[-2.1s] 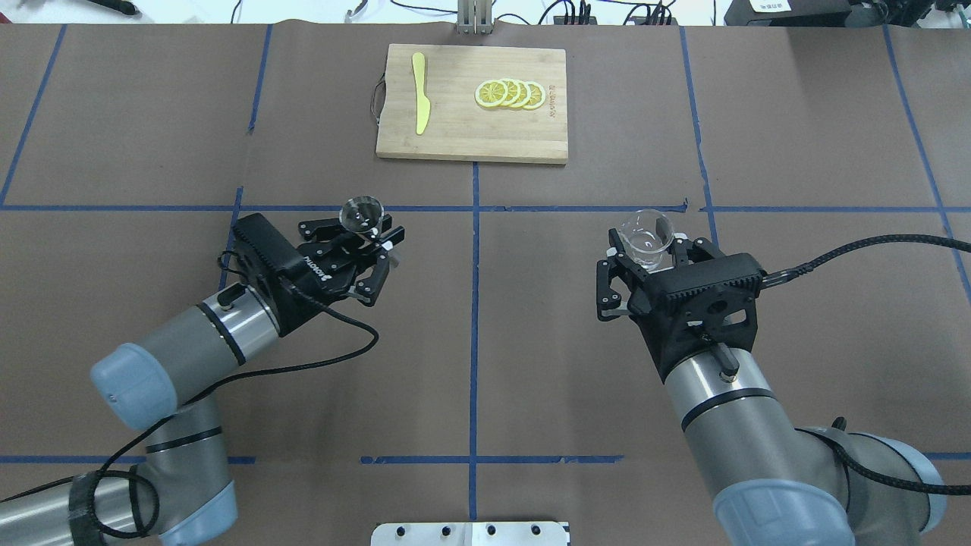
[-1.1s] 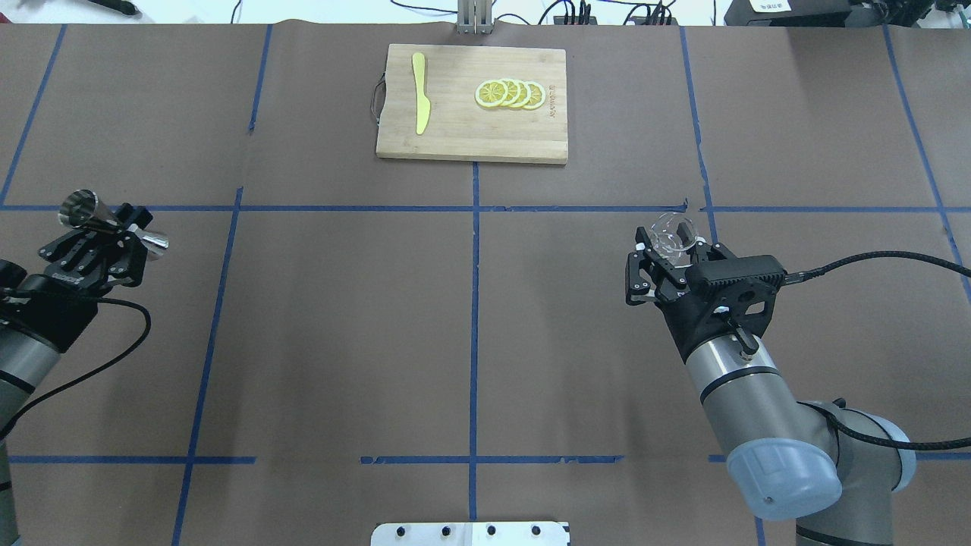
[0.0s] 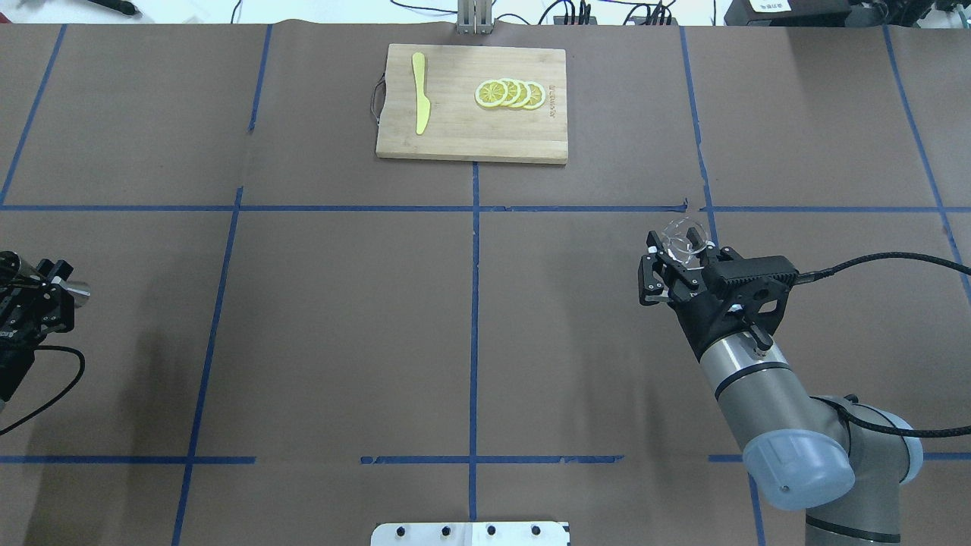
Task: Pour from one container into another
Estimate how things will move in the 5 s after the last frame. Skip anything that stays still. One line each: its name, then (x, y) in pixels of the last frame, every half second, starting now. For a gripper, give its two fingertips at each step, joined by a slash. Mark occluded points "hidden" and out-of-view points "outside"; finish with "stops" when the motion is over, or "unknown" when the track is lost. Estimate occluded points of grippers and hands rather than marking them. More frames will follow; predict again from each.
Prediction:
steel jigger: (38, 279) (43, 293) (49, 304) (62, 314) (66, 319) (69, 320) stops
robot's left gripper: (55, 263)/(68, 264) (59, 280)/(72, 280) (64, 290)/(77, 291) (78, 300)/(90, 301) (82, 304)/(95, 305) (84, 306)/(96, 307) (85, 307)/(98, 308) (87, 308)/(99, 310) (84, 309)/(102, 310) (81, 310)/(106, 312) (66, 320)/(120, 326)

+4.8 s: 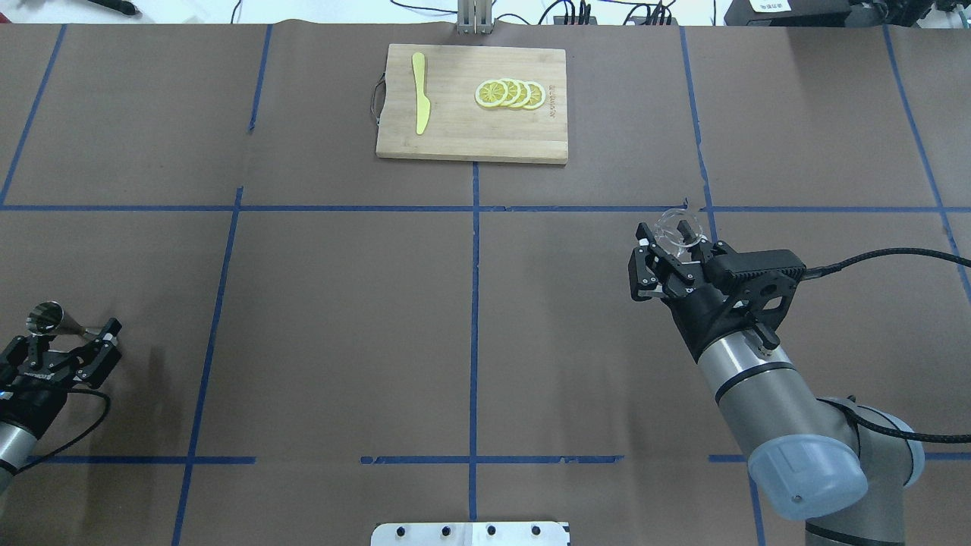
clear glass measuring cup: (677, 234) (677, 232) (677, 232) (677, 232) (677, 232) (677, 232) (676, 233) (674, 236) (666, 241) (669, 248) (691, 273)
robot's left gripper: (72, 316)/(115, 320) (67, 326)/(120, 332) (52, 335)/(105, 342) (34, 352)/(86, 362) (23, 366)/(74, 379) outside/(20, 369) outside outside outside outside/(3, 217) outside/(9, 202)
robot's right gripper: (642, 224)/(677, 222) (642, 223)/(677, 220) (641, 223)/(677, 220) (641, 223)/(677, 221) (641, 223)/(677, 220) (641, 222)/(677, 220) (642, 223)/(677, 221) (640, 227)/(675, 224) (634, 231)/(669, 228) (639, 236)/(673, 234) (665, 247)/(698, 246)

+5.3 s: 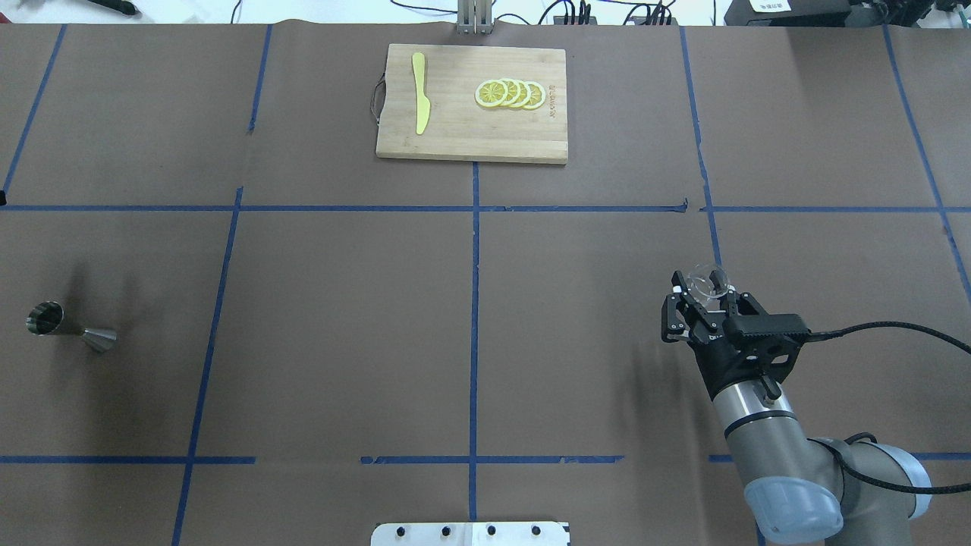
clear glass measuring cup: (704, 287) (723, 304) (741, 322) (752, 329) (756, 330) (757, 332) (756, 336) (756, 340) stops
robot's right gripper: (676, 270)/(709, 269) (686, 302)/(717, 302) (710, 310)/(741, 309) (725, 313)/(755, 313) (727, 314)/(757, 313) (726, 313)/(763, 312) (718, 319)/(773, 318) (715, 320)/(771, 319) (713, 338)/(768, 335) (719, 380)/(772, 372) (779, 386)/(828, 376)

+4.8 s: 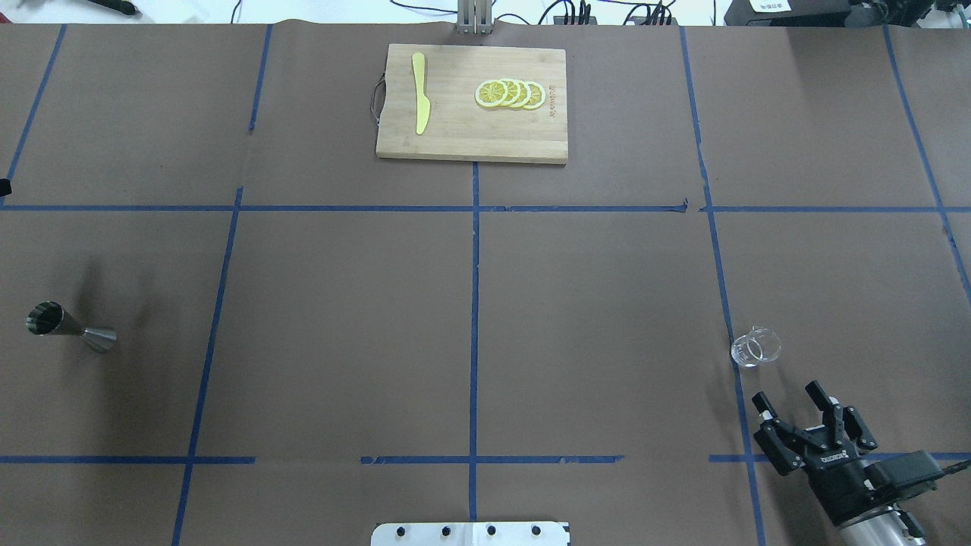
robot's left gripper: outside/(10, 187) outside/(13, 185) outside/(13, 185) outside/(14, 190) outside outside outside outside outside outside outside
robot's right gripper: (756, 390)/(806, 381) (819, 369)/(866, 361) (834, 310)/(884, 306) (842, 239)/(897, 234) (890, 183)/(949, 172) outside outside outside outside outside outside

